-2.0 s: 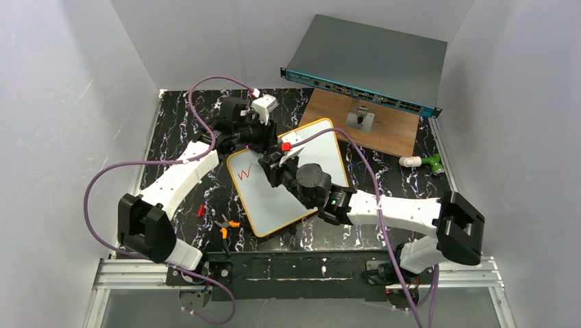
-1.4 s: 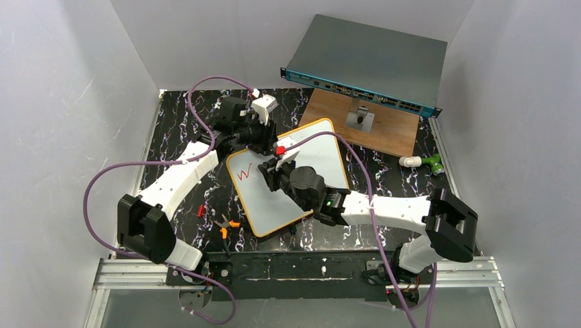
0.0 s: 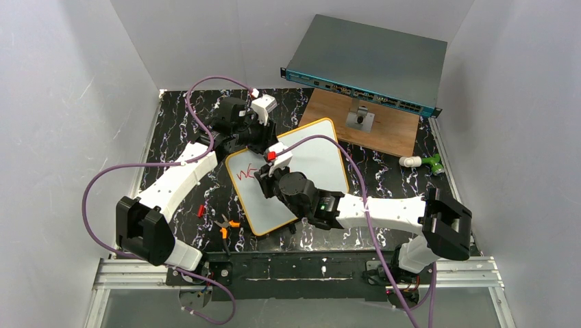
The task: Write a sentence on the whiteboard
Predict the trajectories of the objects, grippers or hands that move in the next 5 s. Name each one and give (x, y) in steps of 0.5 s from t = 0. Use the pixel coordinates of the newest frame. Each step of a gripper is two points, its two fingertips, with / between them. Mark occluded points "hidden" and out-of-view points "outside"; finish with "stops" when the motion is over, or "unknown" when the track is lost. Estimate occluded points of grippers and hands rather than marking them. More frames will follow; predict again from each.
red marker: (261, 175) (261, 169) (262, 170) (264, 169) (267, 165) (268, 170) (267, 170) (269, 168) (271, 166) (270, 167) (272, 171)
robot's right gripper: (257, 171)/(258, 170) (257, 163)/(258, 162) (259, 166)/(260, 165) (262, 167)/(264, 166) (263, 154)/(265, 153) (261, 167)/(263, 166) (261, 163)/(262, 162) (265, 162)/(267, 161) (265, 160)/(267, 160) (267, 163)/(268, 163) (268, 166)/(270, 166)

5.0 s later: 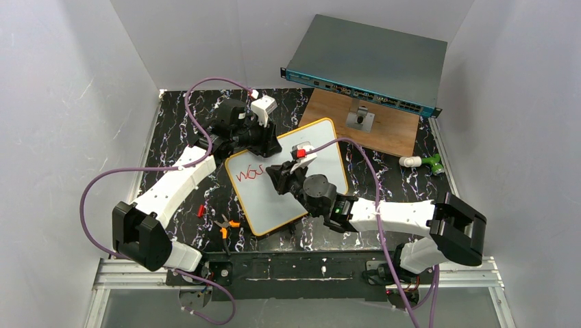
red marker: (272, 171) (272, 173) (271, 171) (270, 169) (271, 166) (280, 161) (280, 168) (279, 167) (278, 167) (279, 171) (279, 165)
robot's right gripper: (268, 166)/(270, 166) (268, 169)/(269, 168) (268, 170)/(270, 169) (265, 165)/(266, 164) (267, 162)/(268, 161) (268, 159)/(270, 158) (279, 154)/(280, 154) (273, 168)/(274, 167) stops

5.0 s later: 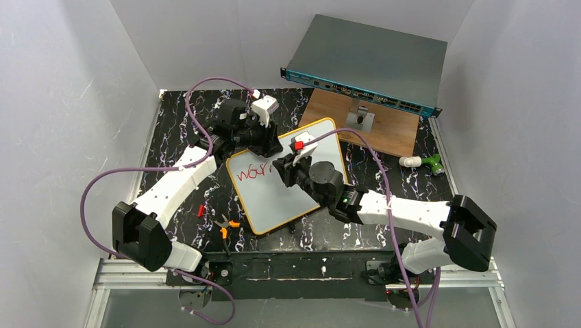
red marker: (279, 165) (281, 158) (283, 159) (286, 156) (291, 153) (294, 158) (296, 161) (306, 155) (320, 153) (325, 150) (327, 150)
robot's right gripper: (275, 159)/(276, 159) (278, 154)/(279, 153) (284, 160)/(285, 159) (284, 147)/(286, 147) (290, 150)/(291, 150) (291, 154)/(292, 153) (294, 158)/(295, 157) (306, 149)/(307, 148) (323, 147)/(324, 146) (322, 150)/(323, 149) (315, 146)/(316, 146)

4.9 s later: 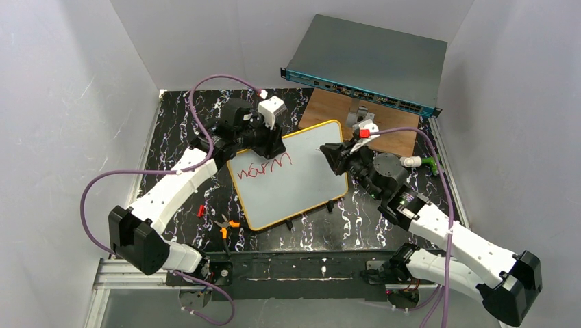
red marker: (328, 150) (319, 150) (315, 143) (310, 151) (312, 146) (312, 144) (312, 145) (312, 156) (311, 147) (315, 145) (316, 152)
robot's right gripper: (322, 145)/(323, 144) (313, 145)/(314, 144) (308, 138)/(309, 137) (301, 153)/(302, 153) (307, 139)/(308, 139) (305, 134)/(306, 133) (308, 146)/(309, 145) (307, 151)/(308, 150) (307, 137)/(308, 136) (312, 143)/(313, 142) (312, 151)/(313, 150)

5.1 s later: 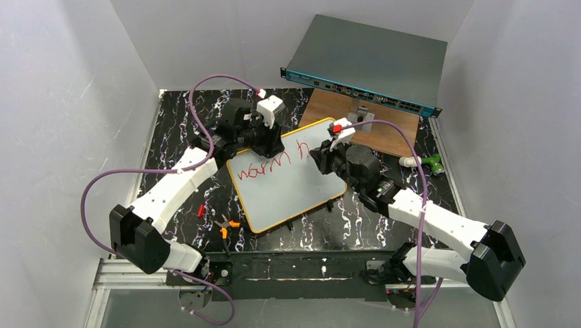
red marker: (316, 153) (320, 146) (323, 145) (327, 144) (328, 143) (327, 143) (325, 144) (323, 145) (320, 148) (321, 143) (322, 142)
robot's right gripper: (311, 150)/(313, 149) (315, 142)/(317, 142) (322, 137)/(324, 137) (325, 138)/(326, 138) (323, 138)/(324, 138) (322, 139)/(323, 138) (320, 139)/(322, 138) (316, 142)/(317, 142) (316, 143)/(317, 143) (316, 137)/(318, 137) (313, 141)/(314, 141)

